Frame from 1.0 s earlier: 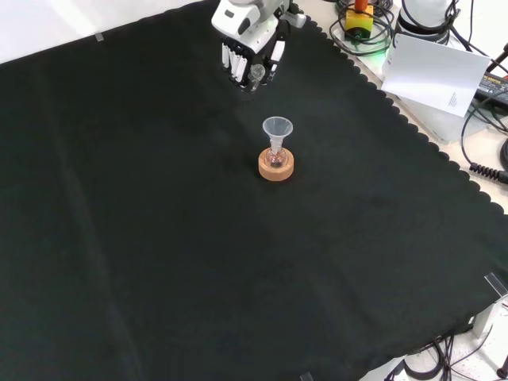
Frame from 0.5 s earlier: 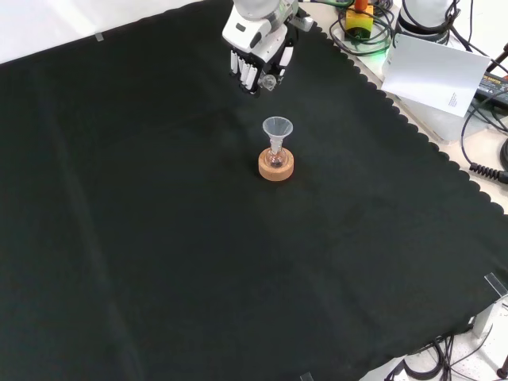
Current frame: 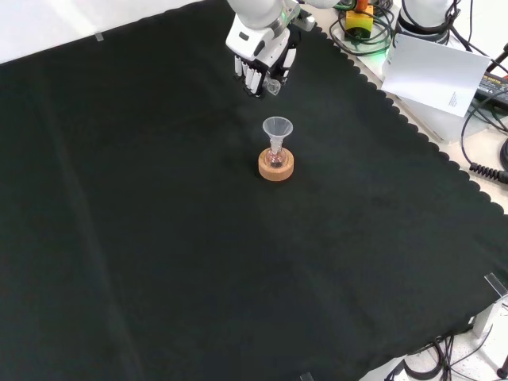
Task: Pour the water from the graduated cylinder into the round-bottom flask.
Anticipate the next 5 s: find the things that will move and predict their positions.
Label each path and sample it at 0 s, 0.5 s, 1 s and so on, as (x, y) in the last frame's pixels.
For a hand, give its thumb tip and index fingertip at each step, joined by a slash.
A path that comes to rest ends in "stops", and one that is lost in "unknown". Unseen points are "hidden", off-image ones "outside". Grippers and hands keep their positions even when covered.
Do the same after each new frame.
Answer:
white five-fingered robot hand: (279, 82)/(260, 94) (281, 84)/(261, 97) (279, 85)/(259, 99) (277, 86)/(258, 101) (279, 89)/(260, 103) (279, 89)/(259, 103) (279, 89)/(259, 102) (278, 88)/(258, 101) (277, 87)/(256, 100) (280, 90)/(260, 105) (281, 92)/(261, 107)

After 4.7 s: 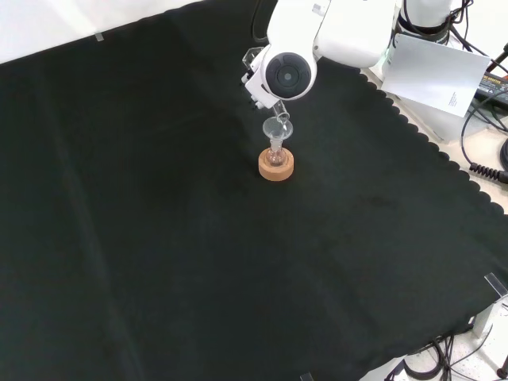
clear graduated cylinder: (268, 87) (267, 87) (265, 86) (264, 86) (263, 85) (264, 84) (264, 82) (264, 80) (261, 73) (257, 68) (253, 64)
white five-fingered robot hand: (282, 92)/(262, 106) (280, 92)/(260, 107) (279, 91)/(259, 107) (278, 91)/(258, 107) (277, 89)/(257, 105) (278, 89)/(258, 105) (278, 87)/(258, 102) (278, 84)/(257, 98) (277, 77)/(256, 89) (273, 70)/(252, 80) (269, 67)/(248, 73)

